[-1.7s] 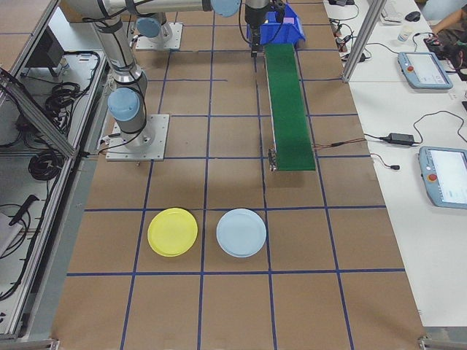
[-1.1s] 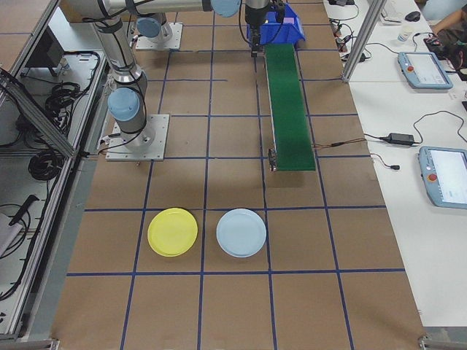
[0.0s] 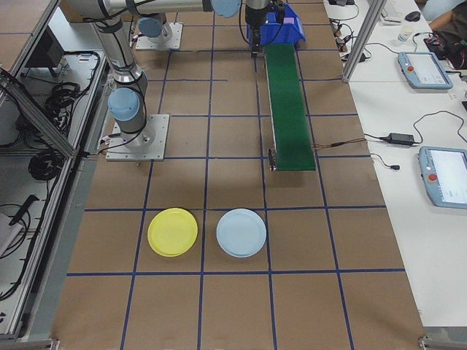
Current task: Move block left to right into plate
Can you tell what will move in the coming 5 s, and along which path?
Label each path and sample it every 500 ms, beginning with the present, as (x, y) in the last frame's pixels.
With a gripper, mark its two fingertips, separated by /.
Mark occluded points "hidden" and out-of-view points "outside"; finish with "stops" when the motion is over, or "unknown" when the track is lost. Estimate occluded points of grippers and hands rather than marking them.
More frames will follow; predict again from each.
purple block: (288, 22) (288, 22) (288, 22) (288, 22) (288, 22) hidden hidden hidden hidden hidden (276, 50)
robot's left gripper: outside outside/(267, 8) (277, 10)/(278, 19) (287, 19)/(288, 28) (291, 23)/(291, 32) (291, 28)/(291, 32) (289, 23)/(289, 26) (278, 9)/(278, 12) (281, 19)/(281, 23) (281, 40)/(280, 47) (280, 39)/(279, 49)

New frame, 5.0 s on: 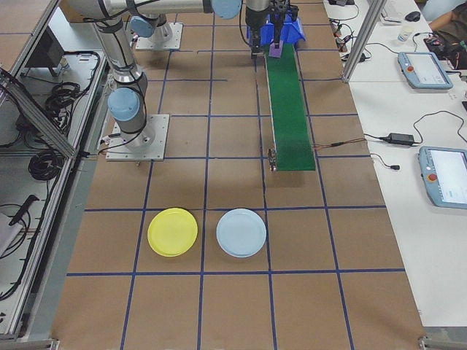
purple block: (276, 50) (277, 53) (277, 57) (278, 61) (279, 65) (279, 69) hidden hidden hidden hidden hidden
yellow block: hidden hidden hidden hidden hidden hidden (264, 21) (267, 20) (271, 17) (273, 24) (275, 35)
robot's left gripper: (280, 38)/(279, 49) (280, 31)/(280, 41) (280, 15)/(281, 25) (266, 6)/(266, 15) (262, 13)/(262, 21) (263, 24)/(263, 33) (263, 30)/(263, 34) (267, 14)/(267, 18) (271, 12)/(271, 17) (277, 35)/(276, 40) (278, 44)/(276, 54)
robot's right gripper: (253, 43)/(254, 58) (254, 44)/(255, 59) (254, 44)/(255, 59) (257, 47)/(257, 62) (265, 56)/(265, 74) (272, 81)/(272, 100) (287, 114)/(287, 133) (294, 116)/(292, 136) stops

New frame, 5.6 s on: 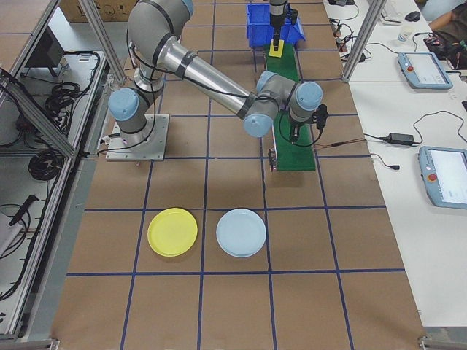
purple block: hidden hidden (285, 113) (286, 117) (286, 122) (287, 127) (287, 132) (286, 142) (285, 152) (283, 163) (269, 183)
yellow block: (277, 48) (277, 52) (278, 56) (279, 61) (279, 65) (280, 69) (281, 73) (282, 78) (282, 82) (283, 87) (284, 92)
robot's left gripper: (280, 42)/(278, 52) (271, 22)/(269, 31) outside/(249, 4) outside outside stops
robot's right gripper: (295, 116)/(293, 137) (294, 117)/(292, 137) (294, 117)/(292, 137) (294, 117)/(292, 137) (294, 117)/(292, 137) (294, 117)/(292, 137) (295, 119)/(293, 139) (296, 130)/(294, 144) (292, 143)/(291, 147) (290, 156)/(291, 160) (267, 201)/(268, 206)

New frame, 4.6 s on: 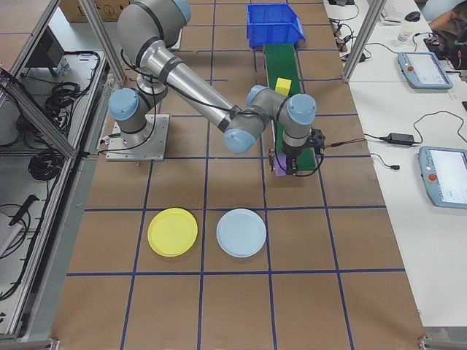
purple block: (283, 165) (266, 187) (249, 210) (241, 222) stops
yellow block: (283, 87) (284, 93) (284, 98) (285, 103) (286, 108) (287, 114) (287, 120) (288, 126) (289, 130) (290, 135) (283, 144)
robot's right gripper: (288, 164)/(289, 168) (262, 207)/(262, 212) (249, 214)/(249, 237) (251, 212)/(252, 235) (275, 165)/(274, 186) (290, 124)/(286, 144) (299, 119)/(292, 138) (299, 116)/(292, 135) (297, 118)/(290, 137) (290, 134)/(288, 139) (289, 139)/(289, 142)

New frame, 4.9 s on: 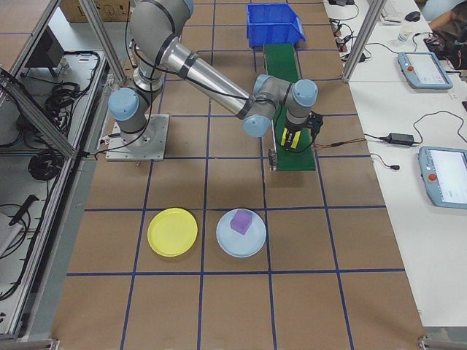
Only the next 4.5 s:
yellow block: (290, 138) (260, 162) (230, 186) (208, 200) (189, 212) (174, 220) stops
robot's right gripper: (290, 138)/(289, 141) (275, 156)/(275, 159) (233, 184)/(233, 188) (193, 205)/(192, 209) (179, 211)/(176, 219) (182, 207)/(172, 230) (184, 207)/(174, 229) (225, 174)/(221, 194) (260, 102)/(260, 118) (260, 45)/(261, 60)

